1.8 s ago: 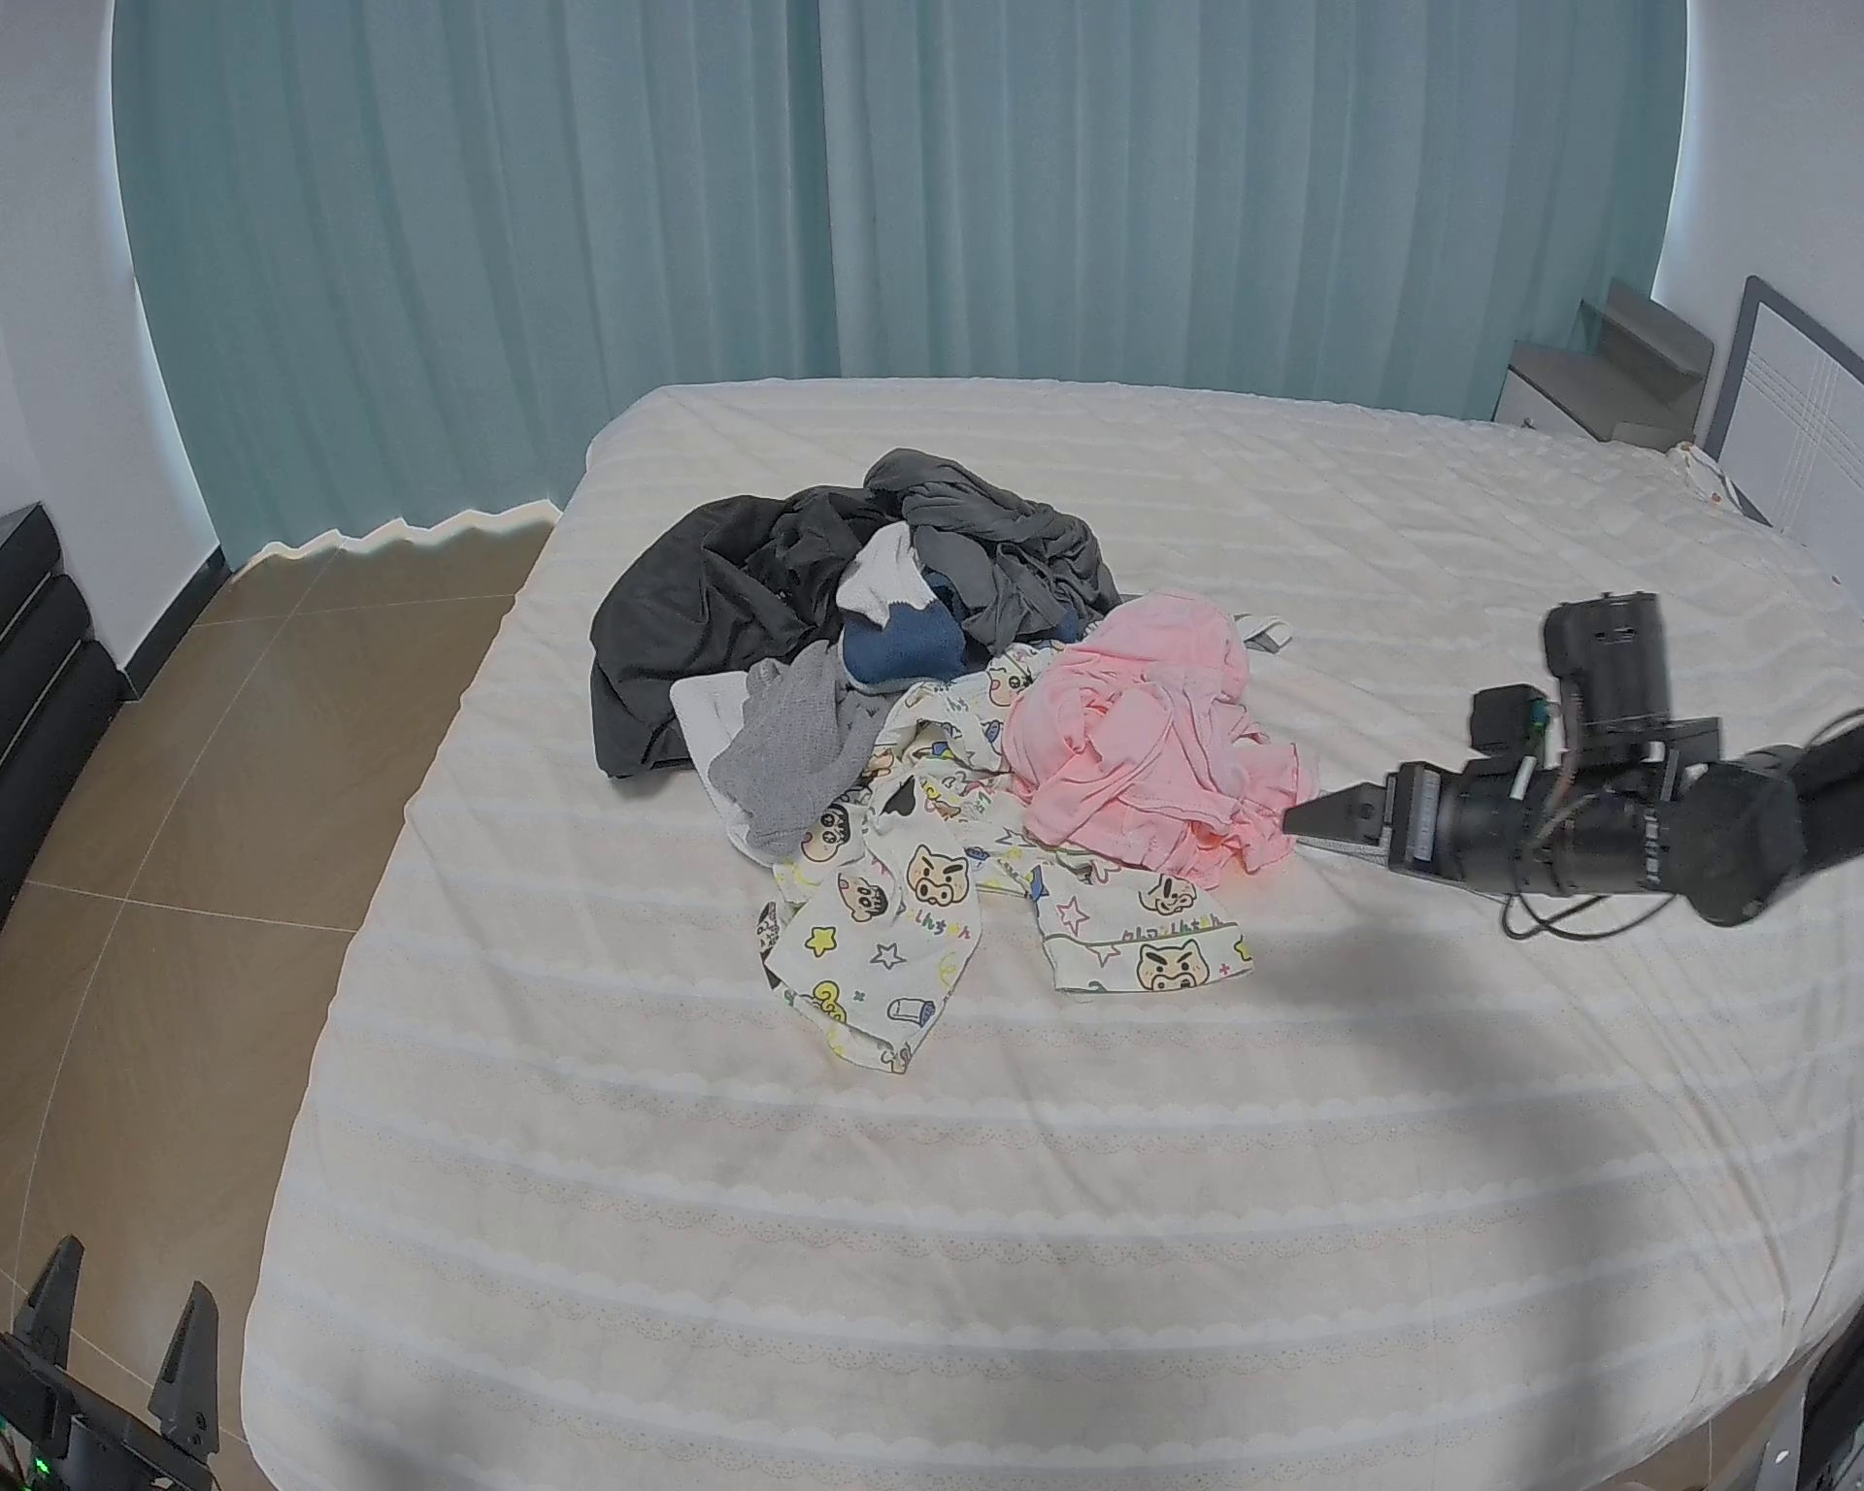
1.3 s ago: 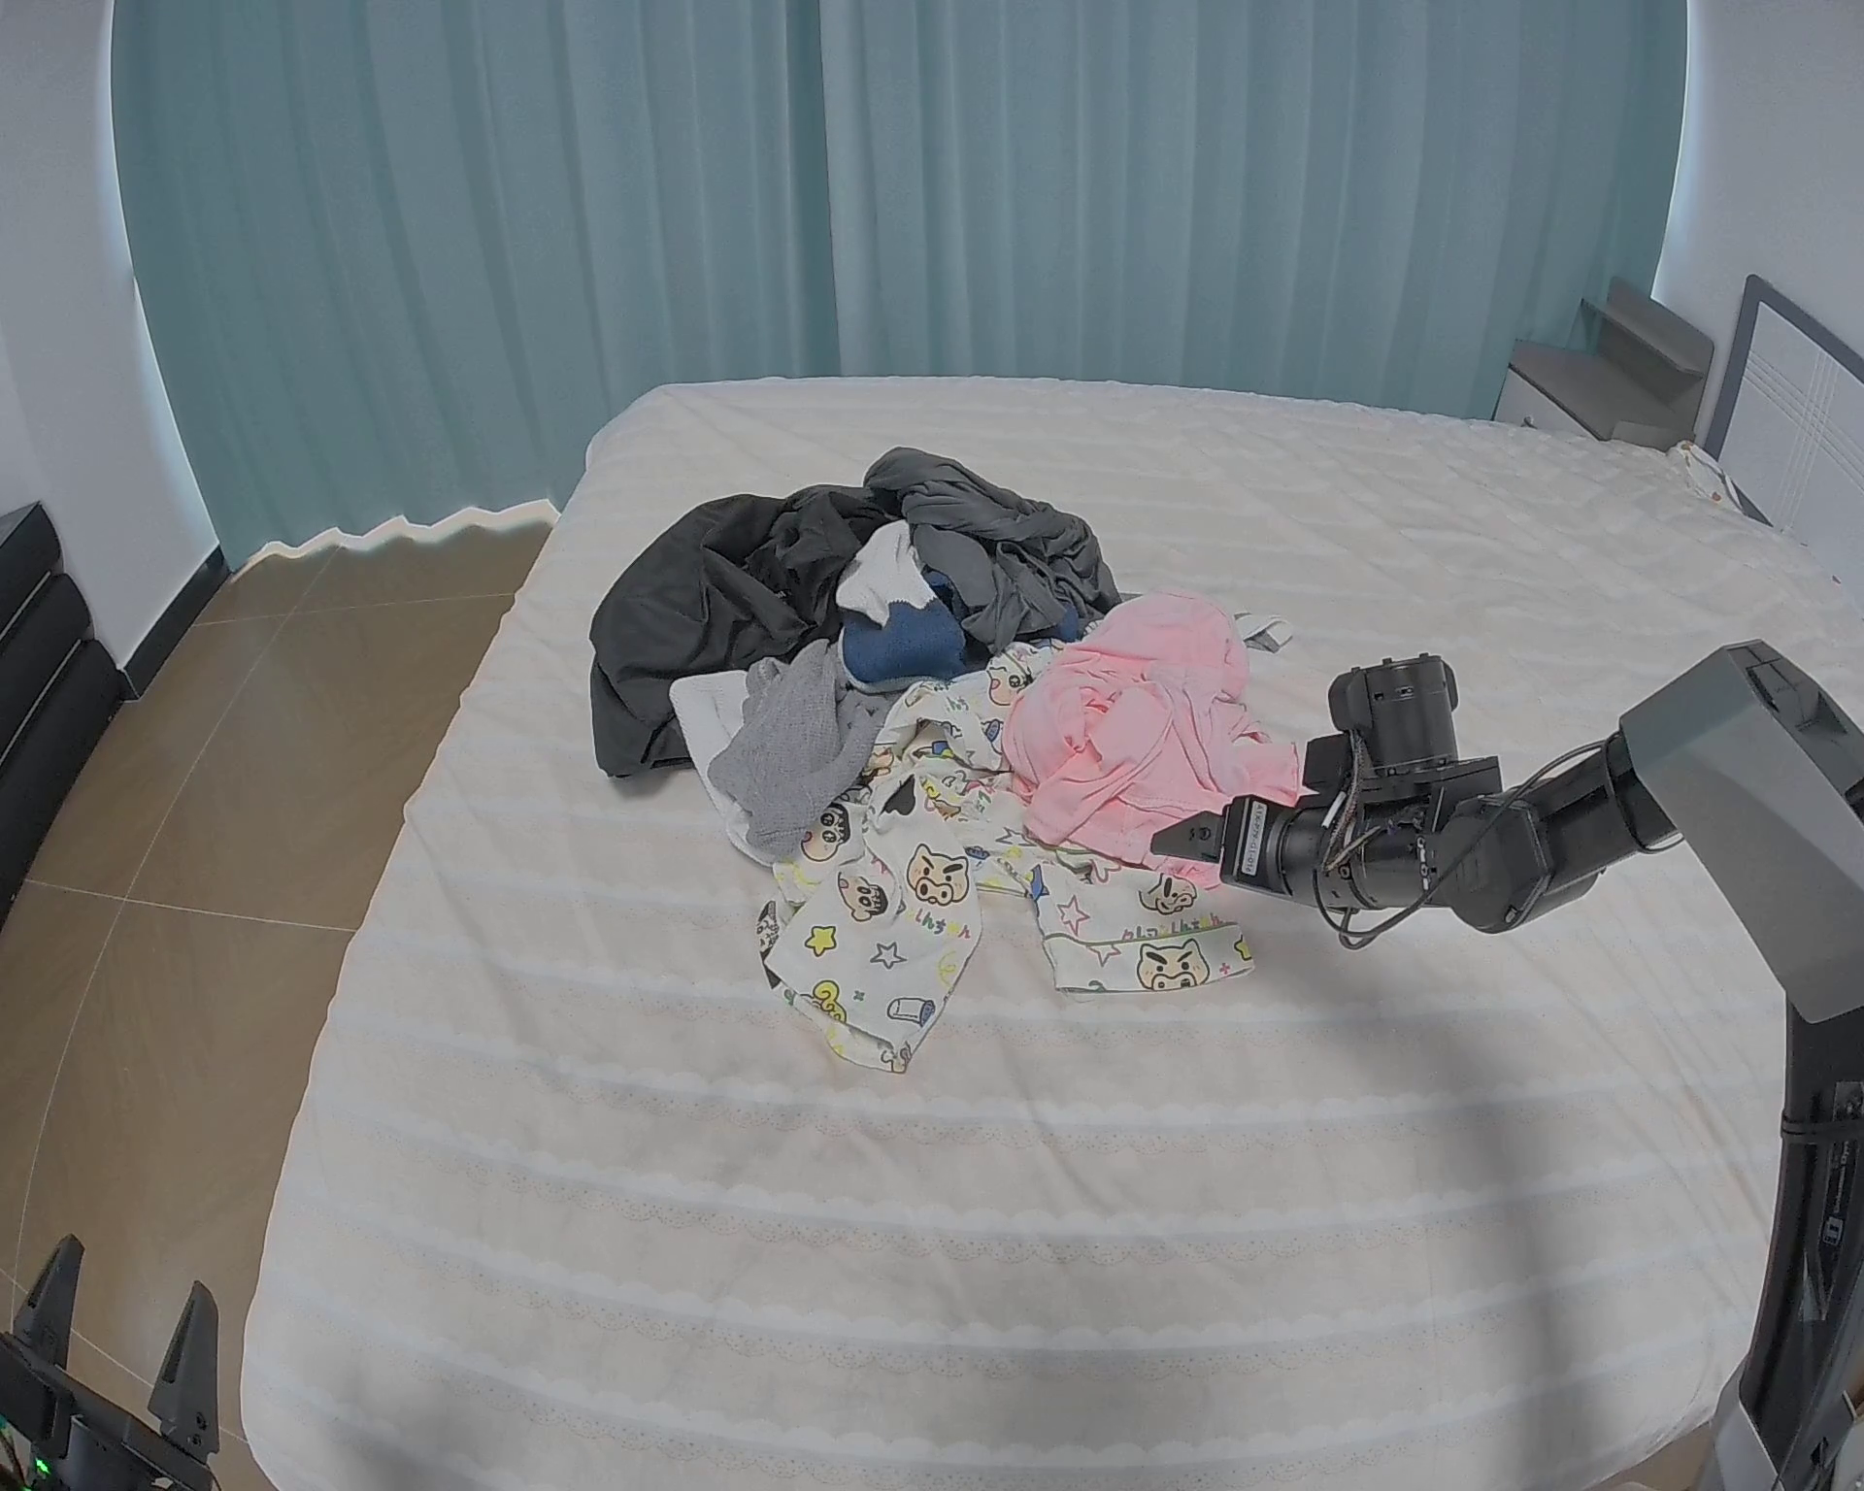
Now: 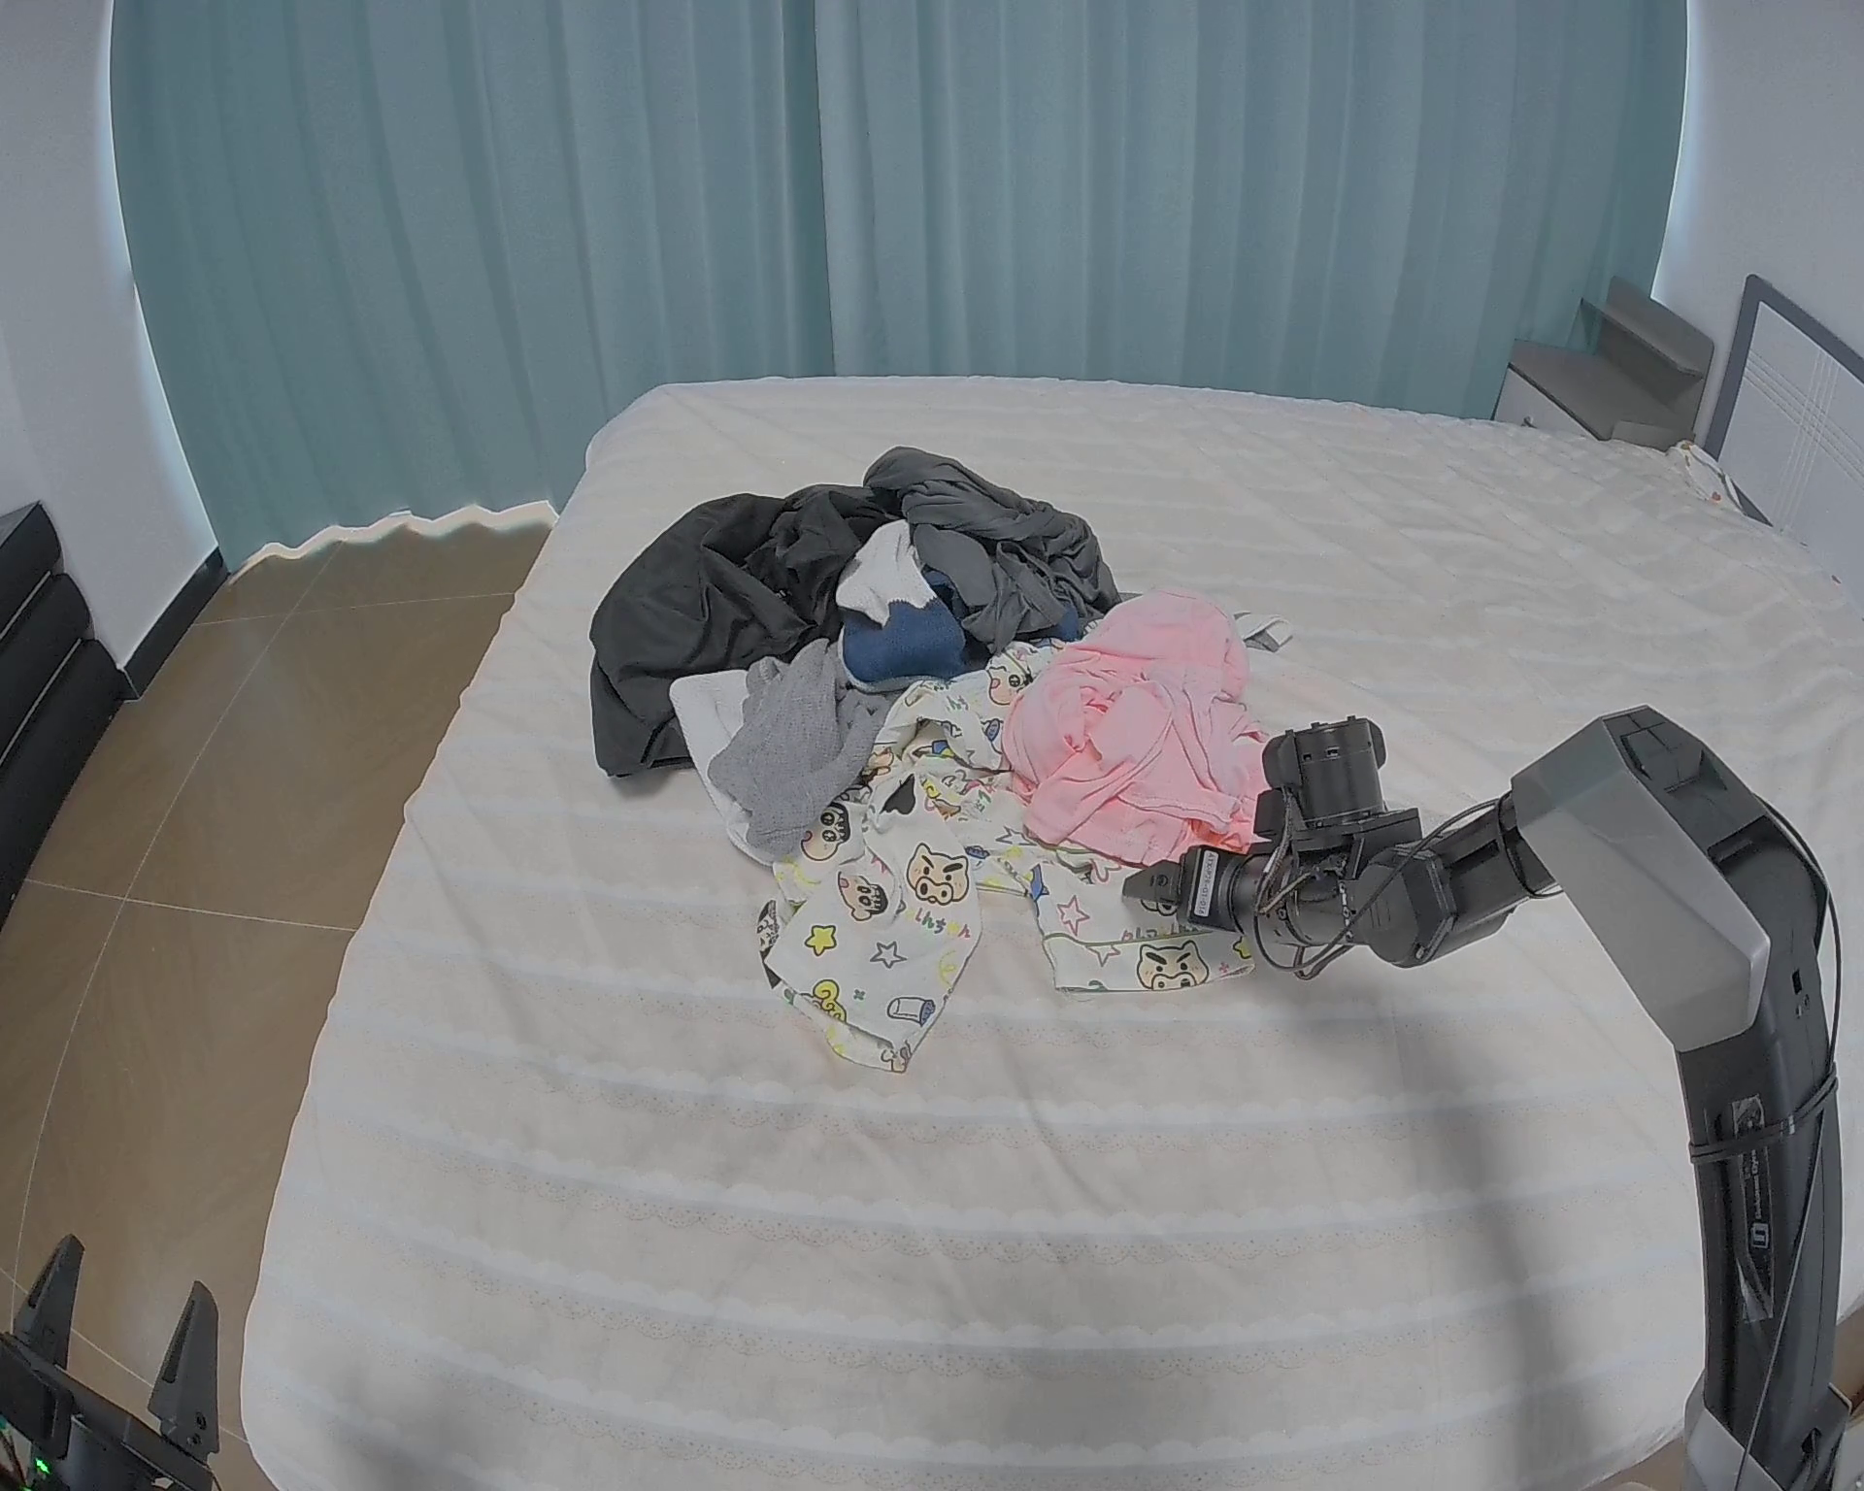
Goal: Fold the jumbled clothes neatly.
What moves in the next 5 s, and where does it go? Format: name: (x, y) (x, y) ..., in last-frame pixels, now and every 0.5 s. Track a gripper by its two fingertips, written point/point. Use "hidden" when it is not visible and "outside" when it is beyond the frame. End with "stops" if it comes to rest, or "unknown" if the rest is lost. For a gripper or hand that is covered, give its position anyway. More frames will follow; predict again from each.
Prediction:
white cartoon-print garment: (982, 859) (982, 859) (983, 860) (987, 862) (995, 868) (999, 871) (999, 871) (998, 872) (996, 875) (994, 883) (998, 907)
pink garment: (1153, 745) (1153, 745) (1154, 746) (1156, 748) (1161, 754) (1165, 757) (1165, 757) (1165, 757) (1165, 758) (1166, 765) (1172, 791)
robot's right gripper: (1127, 870)/(1233, 895) (1088, 895)/(1196, 915) (1131, 885)/(1145, 887) (1155, 934)/(1161, 934) (1187, 1005)/(1193, 1004) (1220, 1067)/(1226, 1066) (1191, 963)/(1294, 958) (1121, 964)/(1235, 974) (1100, 969)/(1133, 975) (1102, 1055)/(1109, 1056) (1110, 1114)/(1117, 1114)

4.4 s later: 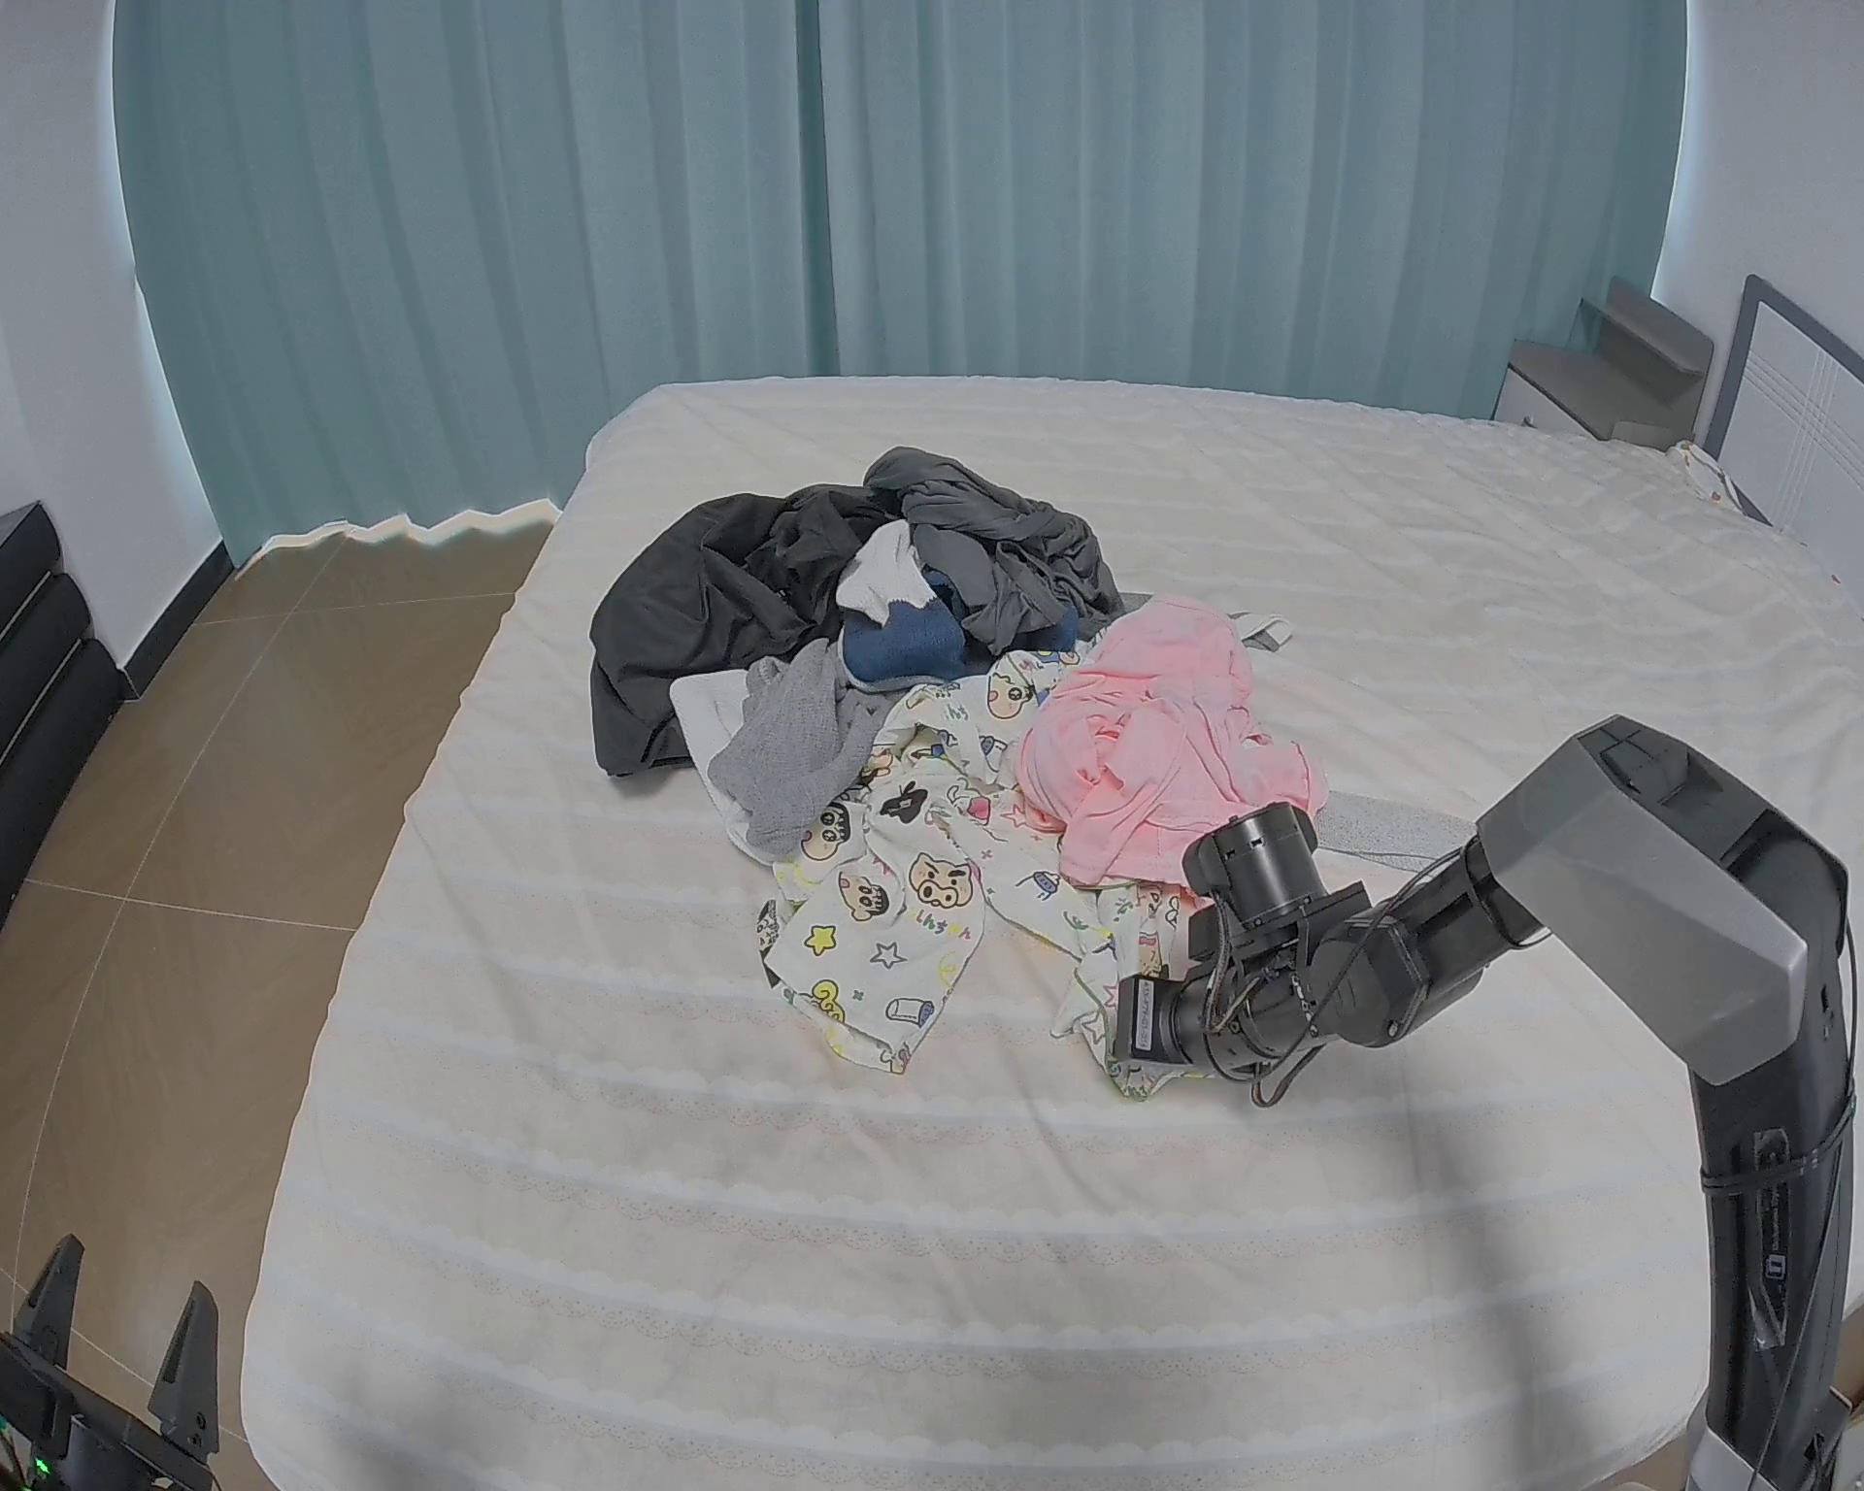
white cartoon-print garment: (993, 879) (996, 900) (1010, 938) (1030, 975) (1043, 992) (1072, 1030) (1101, 1069) (1110, 1069) (1110, 1069) (1122, 1036) (1134, 1004)
pink garment: (1165, 760) (1171, 783) (1178, 824) (1199, 859) (1208, 874) (1217, 888) (1226, 903) stops
robot's left gripper: (76, 1250)/(196, 1298) (76, 1250)/(196, 1298) (84, 1248)/(214, 1313) (29, 1159)/(150, 1272) (253, 1136)/(388, 1257) (504, 1152)/(626, 1252) (692, 1146)/(816, 1213) (779, 1110)/(910, 1162) (796, 1054)/(922, 1113) (836, 1075)/(960, 1142) (817, 1032)/(937, 1103)
robot's right gripper: (1113, 1033)/(1119, 1034) (1104, 1106)/(1112, 1106) (1131, 1176)/(1138, 1175) (1197, 1250)/(1204, 1249) (1232, 1238)/(1238, 1235) (1297, 1239)/(1301, 1235) (1492, 1284)/(1491, 1277) (1529, 1266)/(1526, 1259) (1528, 1258)/(1526, 1252) (1509, 1210)/(1507, 1205) (1588, 1008)/(1583, 1006)

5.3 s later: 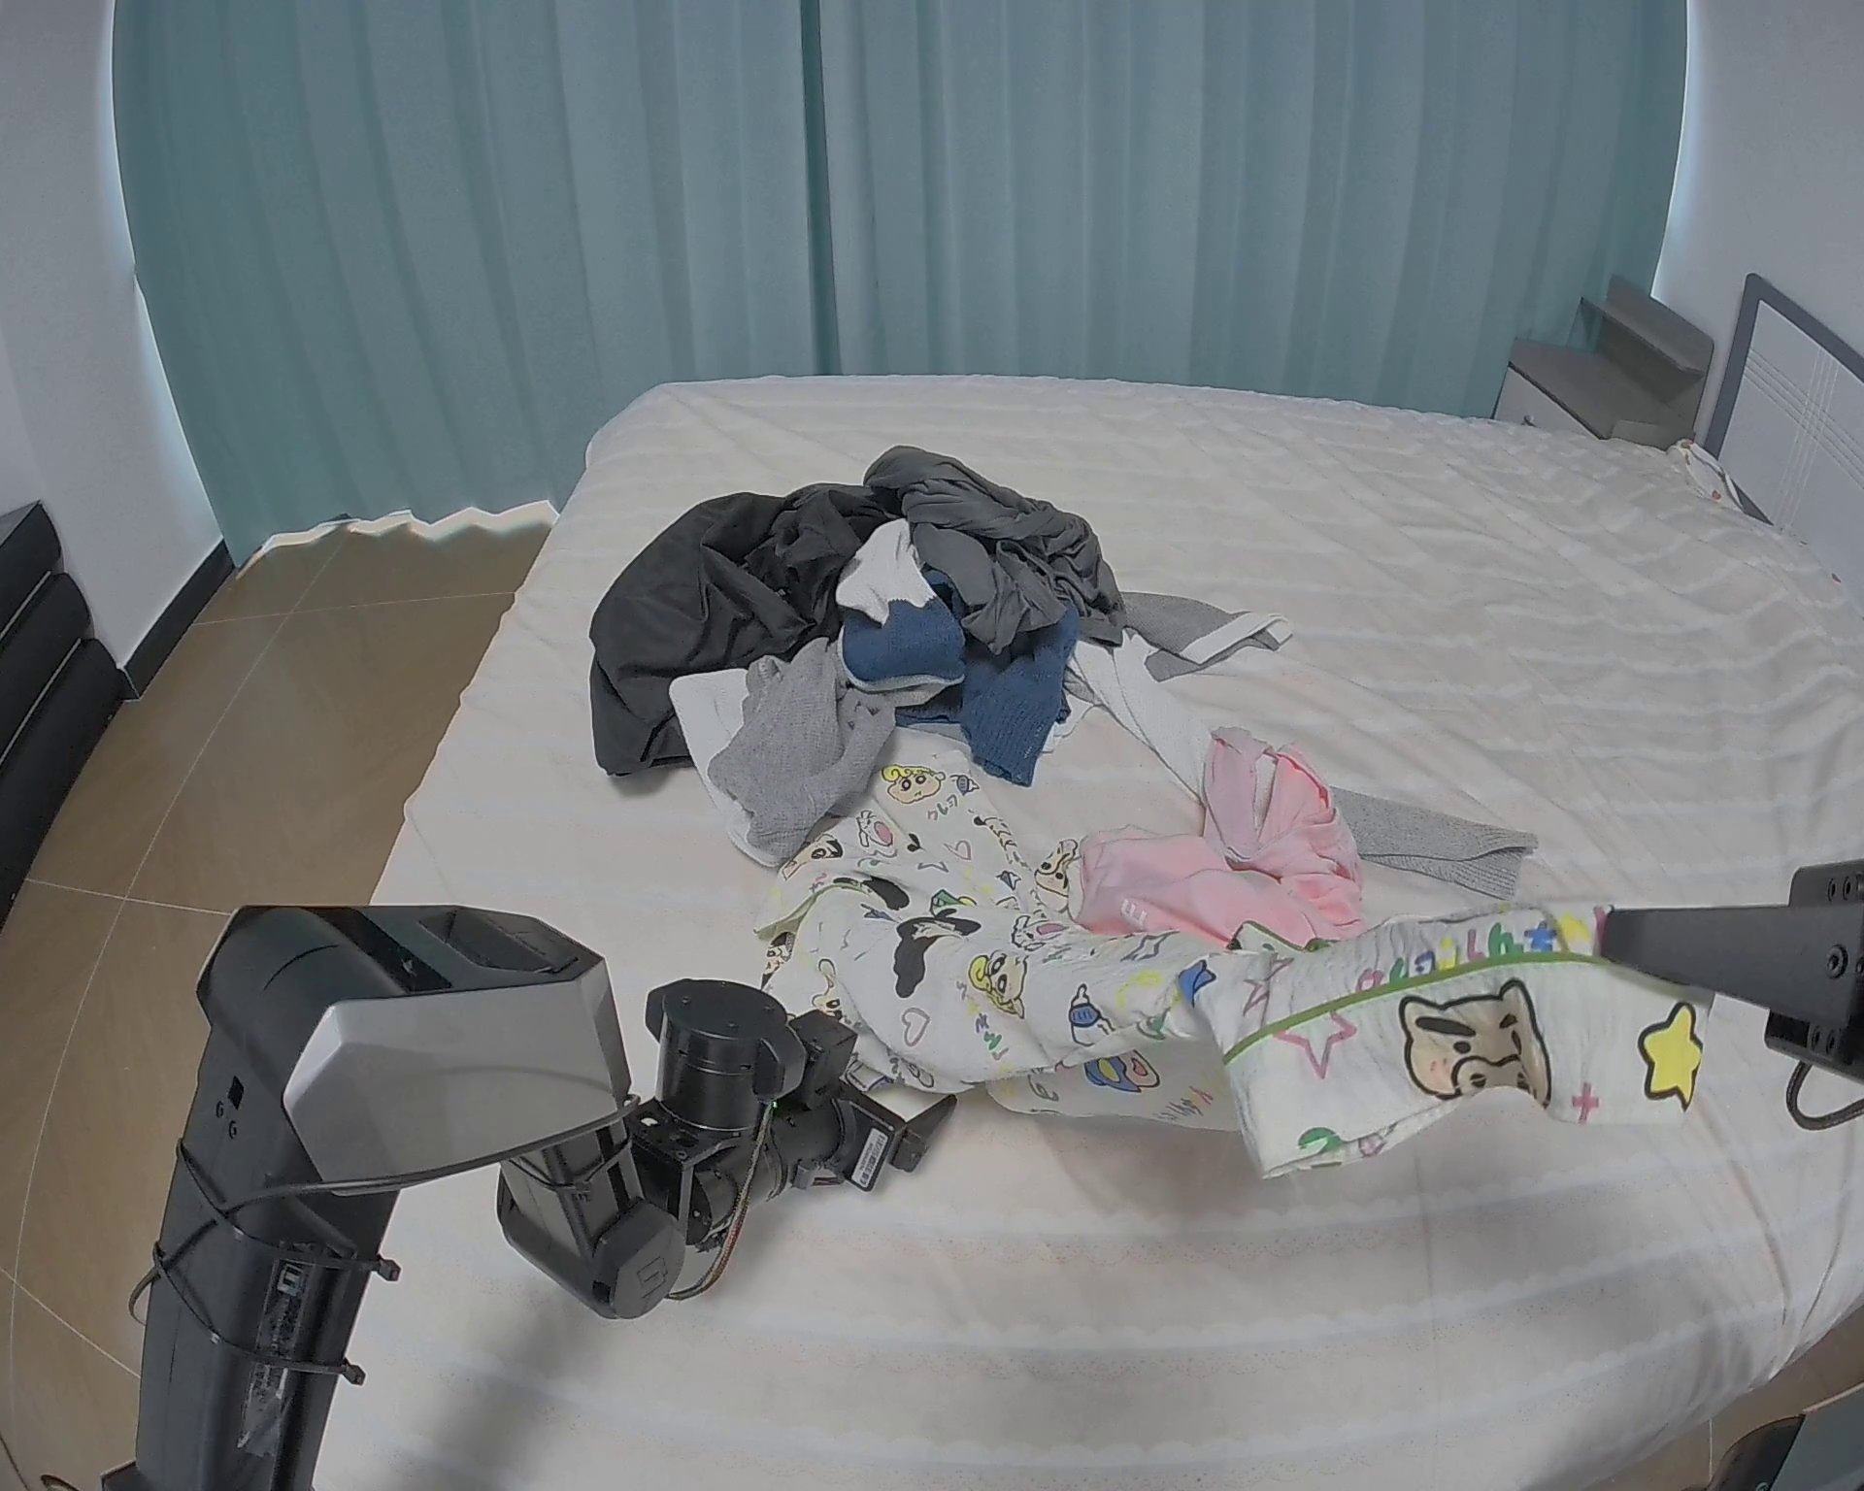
white cartoon-print garment: (1142, 984) (1147, 979) (1147, 983) (1136, 993) (1120, 976) (1086, 889) (1018, 767) (1014, 783) (1025, 833) (1037, 897) (1031, 955)
pink garment: (1226, 909) (1226, 909) (1226, 909) (1226, 909) (1226, 910) (1225, 924) (1224, 955) hidden hidden (1191, 833) (1185, 810)
robot's left gripper: (821, 1018)/(940, 1088) (819, 978)/(936, 1038) (856, 1008)/(862, 1010) (760, 1051)/(766, 1053) (602, 852)/(610, 854) (437, 509)/(444, 508) (324, 434)/(331, 432) (231, 352)/(238, 349) (277, 416)/(284, 414) (318, 455)/(325, 454) (339, 466)/(347, 464)
robot's right gripper: (1635, 898)/(1628, 898) (1646, 874)/(1639, 874) (1644, 862)/(1638, 863) (1646, 809)/(1642, 811) (1660, 772)/(1658, 776) (1744, 512)/(1742, 519) (1810, 302)/(1808, 311) (1843, 267)/(1840, 276) (1822, 397)/(1818, 405) (1840, 433)/(1834, 440) (1848, 468)/(1841, 476)

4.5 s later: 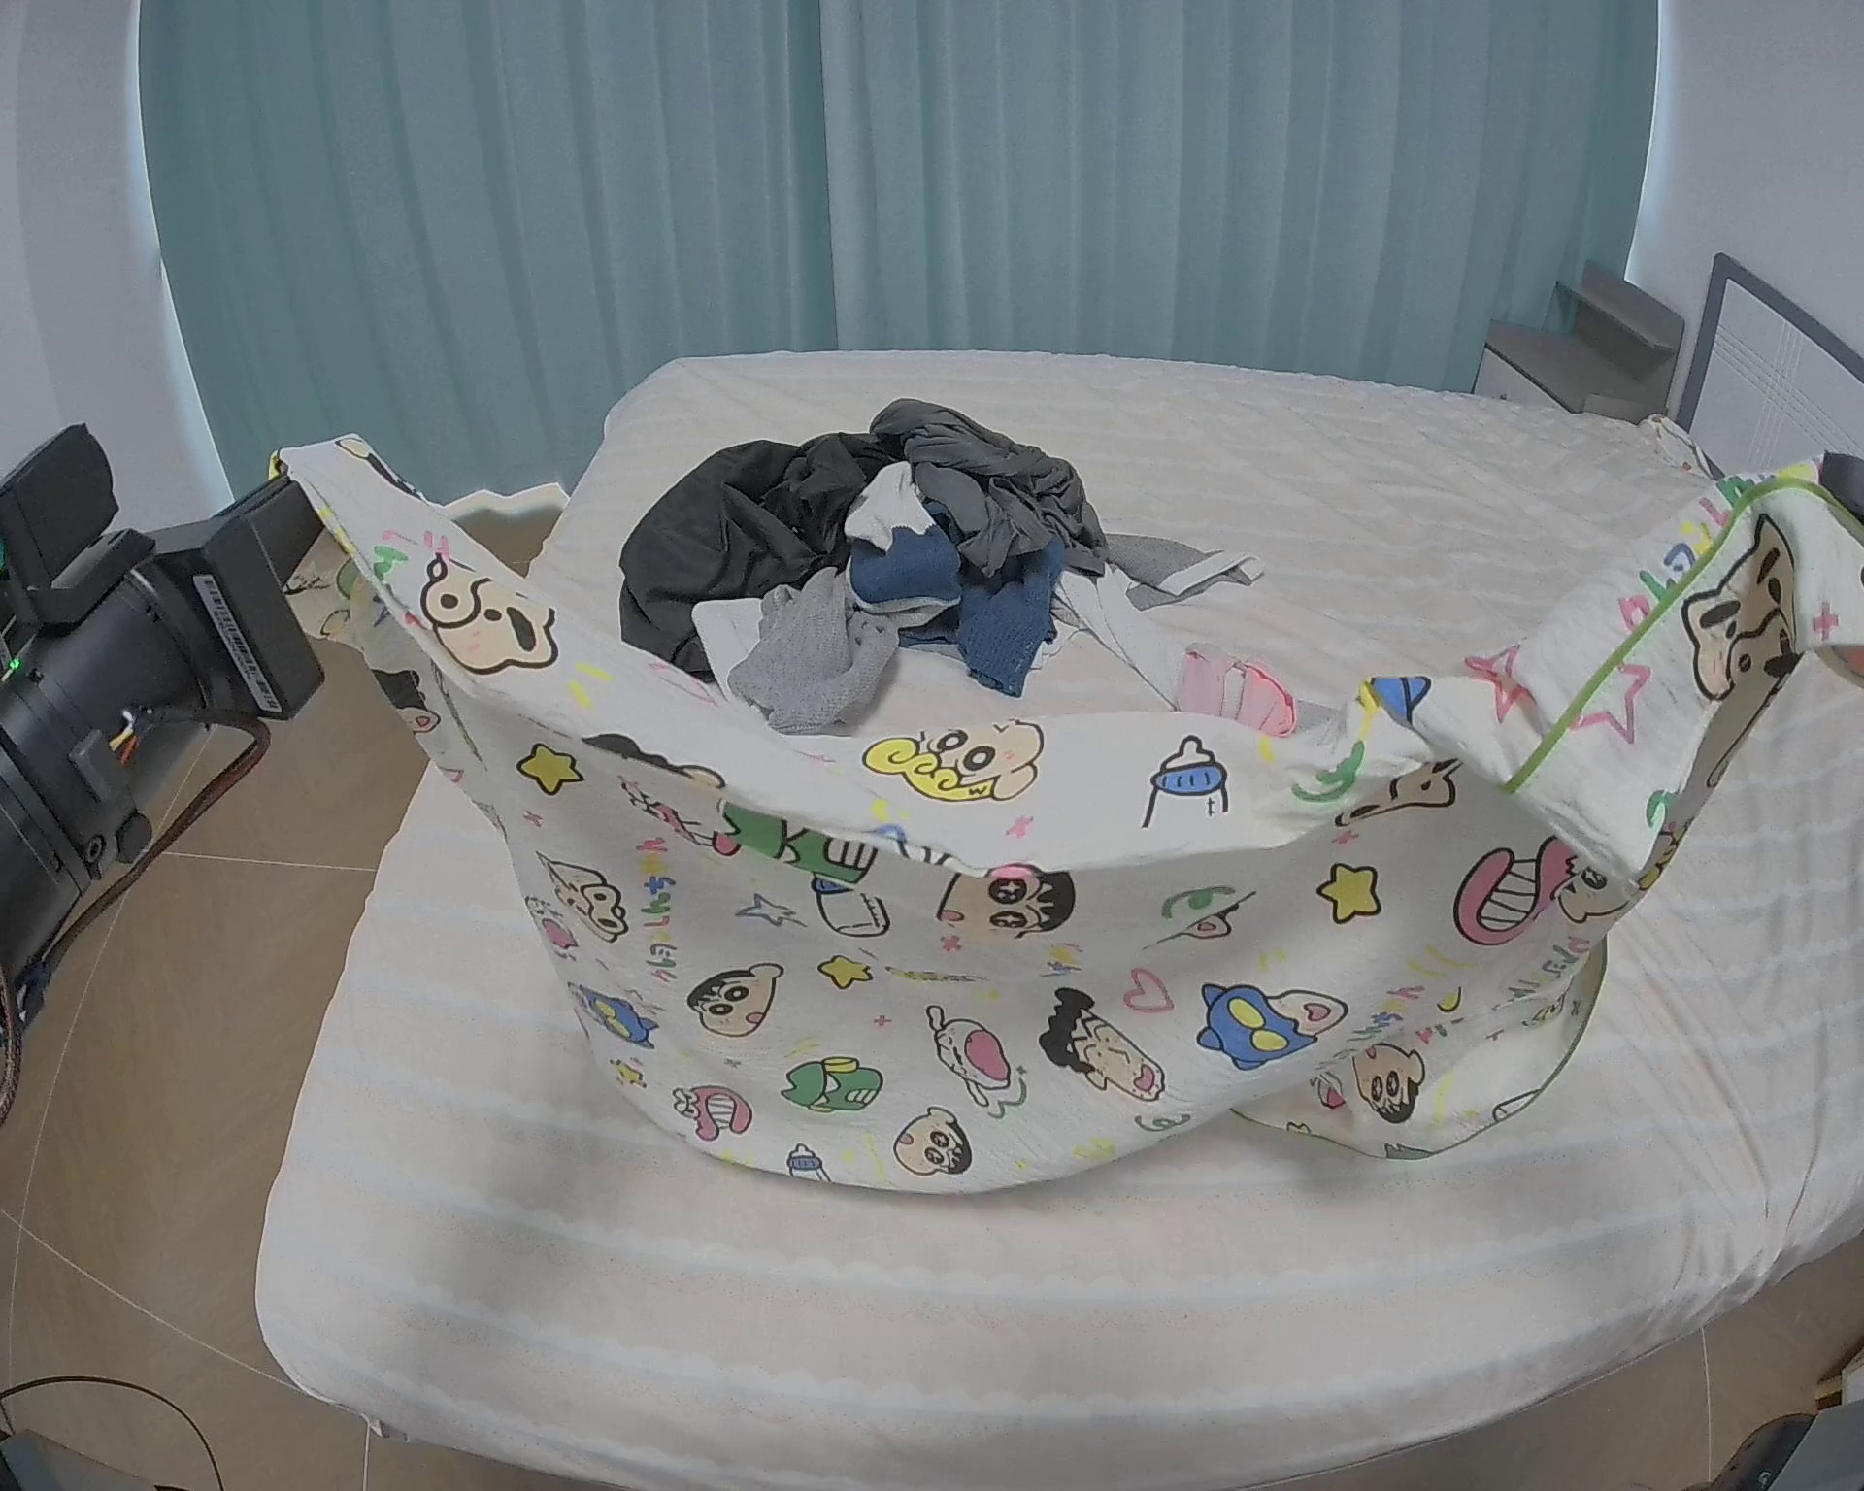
white cartoon-print garment: (1037, 897) (1031, 955) (1040, 949) (1051, 952) (1063, 955) (1075, 949) (1084, 949) (1091, 955) (1097, 960) (1106, 986) (1111, 1016)
pink garment: (1191, 833) (1185, 810) (1124, 815) (998, 810) (871, 804) (746, 804) (626, 815) (542, 832) (489, 843) stops
robot's left gripper: (318, 455)/(325, 454) (339, 466)/(347, 464) (346, 461)/(354, 459) (365, 447)/(373, 445) (381, 438)/(389, 436) (382, 430)/(390, 428) (393, 424)/(401, 423) (398, 419)/(406, 418) (391, 453)/(399, 451) (375, 474)/(383, 472) (260, 485)/(267, 484)
robot's right gripper: (1840, 433)/(1834, 440) (1848, 468)/(1841, 476) (1855, 457)/(1848, 464) (1862, 441)/(1854, 448) outside outside outside outside outside outside outside

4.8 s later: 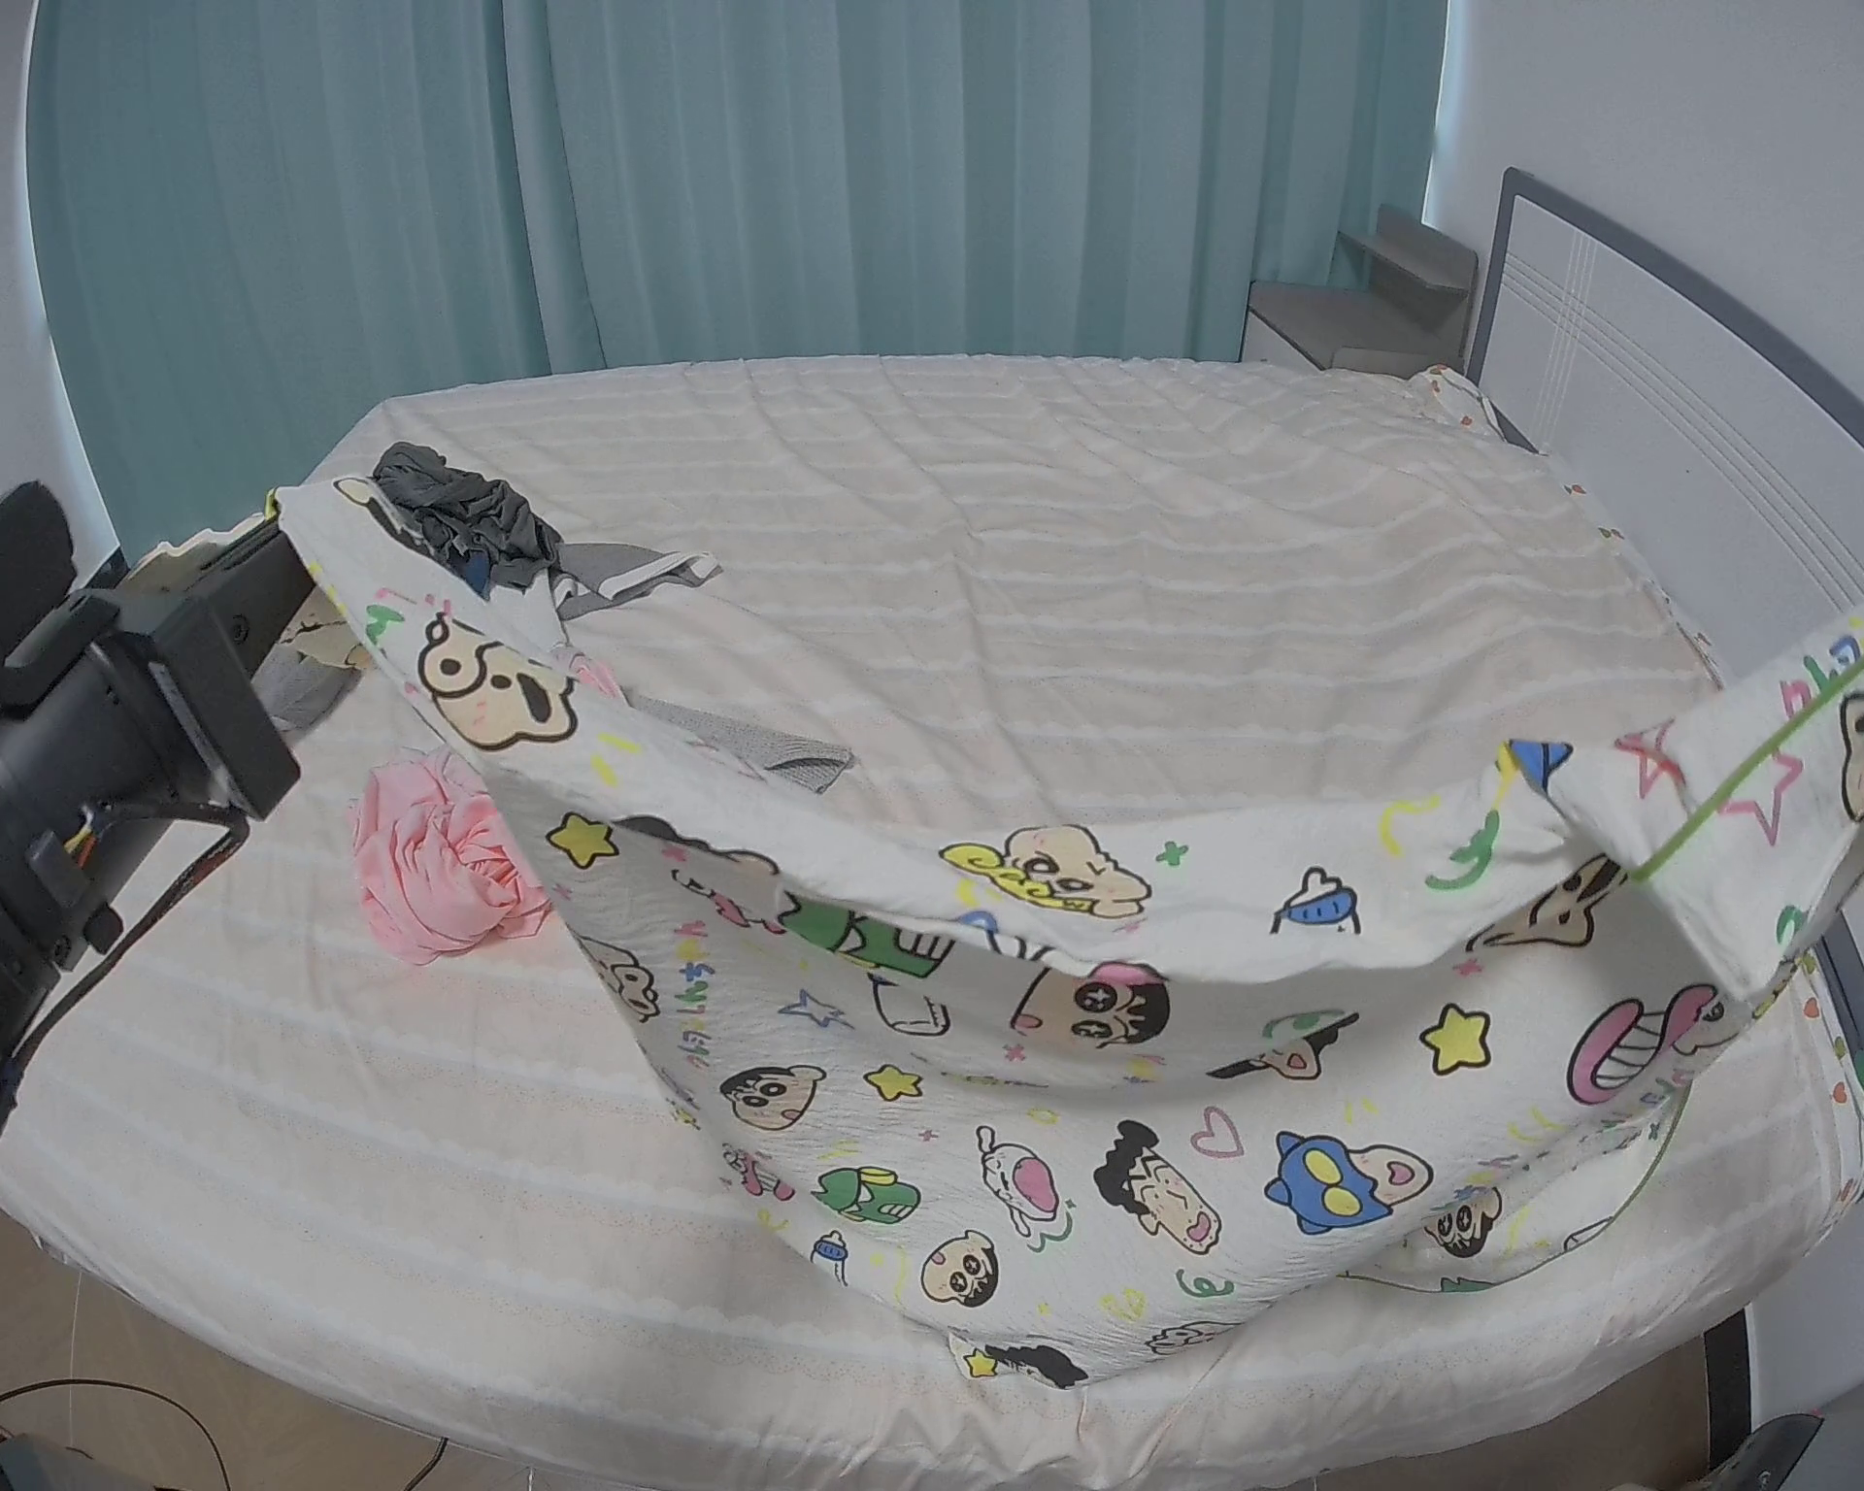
white cartoon-print garment: (1113, 1019) (1110, 1012) (1107, 1005) (1107, 980) (1107, 991) (1107, 1139) (1107, 1072) (1092, 1065) (1068, 1082) (1061, 1112) (1049, 1125)
pink garment: (484, 845) (484, 845) (484, 845) hidden hidden (533, 713) (533, 713) (517, 761) (485, 839) (478, 865) (478, 865)
robot's left gripper: (316, 493)/(323, 492) (202, 471)/(207, 470) (180, 497)/(185, 496) (177, 497)/(182, 496) (163, 493)/(168, 491) (243, 688)/(249, 690) (299, 753)/(306, 755) (406, 717)/(414, 718) (551, 718)/(559, 719) (641, 770)/(648, 771) (690, 764)/(697, 764)
robot's right gripper: outside outside outside outside outside outside outside (1821, 549)/(1819, 556) (1677, 551)/(1678, 556) (1534, 638)/(1537, 643) (1447, 680)/(1452, 684)

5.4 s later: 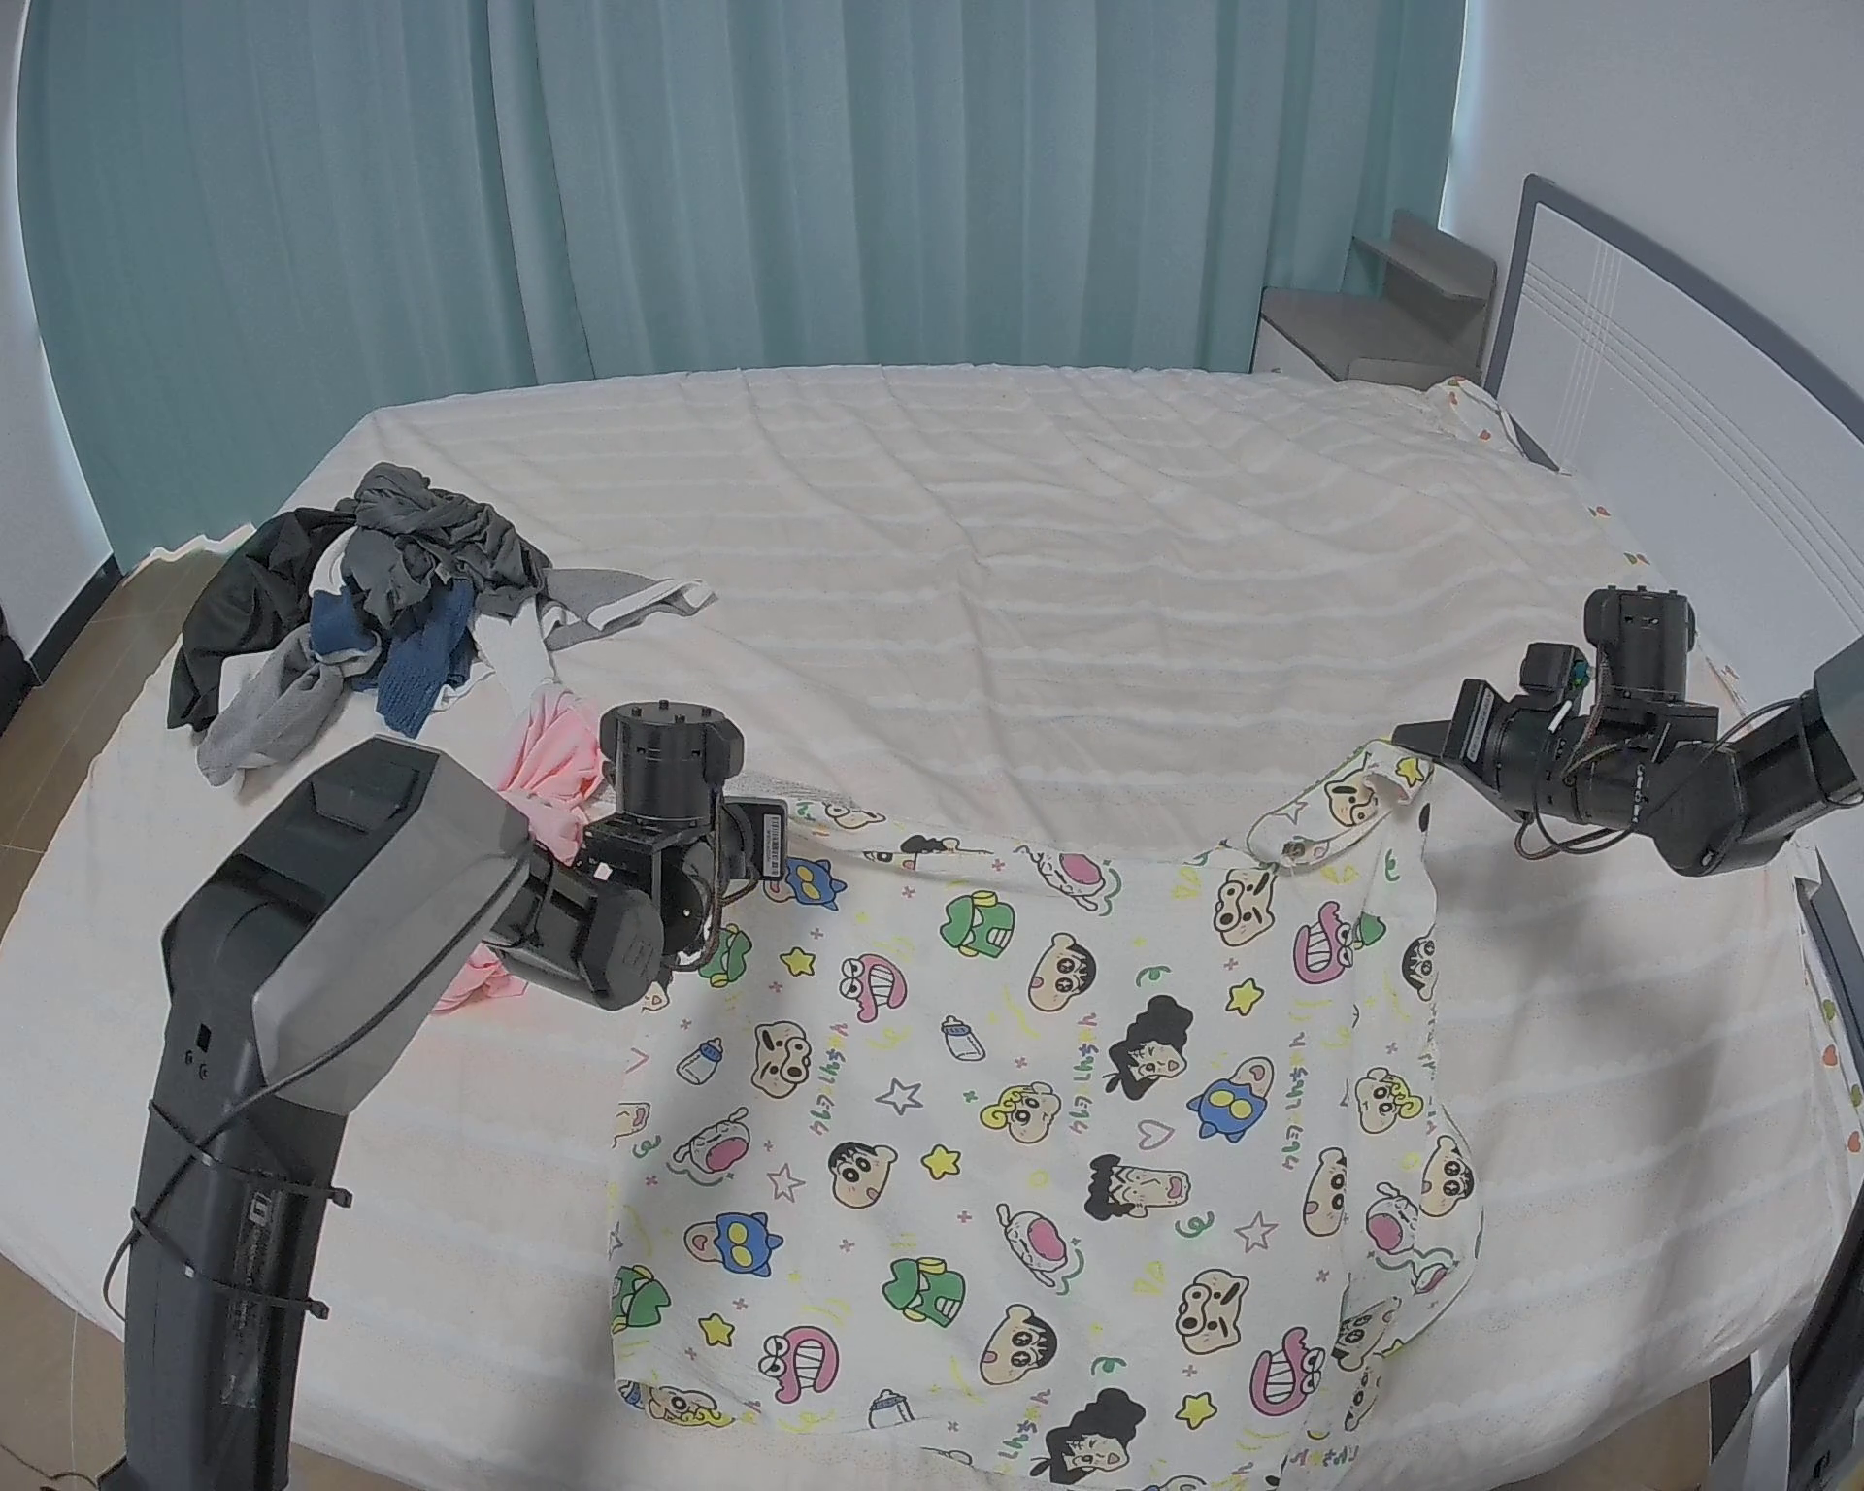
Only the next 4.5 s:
robot's left gripper: (717, 795)/(722, 795) (734, 828)/(739, 828) (660, 825)/(778, 828) (608, 745)/(733, 737) (571, 919)/(706, 933) (550, 1332)/(669, 1413) (506, 1396)/(630, 1486) (568, 1360)/(707, 1431) (563, 1355)/(703, 1423) (570, 1320)/(712, 1380)
robot's right gripper: (1395, 723)/(1399, 726) (1352, 743)/(1380, 761) (1341, 747)/(1414, 796) (1384, 750)/(1456, 804) (1425, 817)/(1498, 863) (1480, 964)/(1547, 991) (1505, 1030)/(1564, 1043) stops

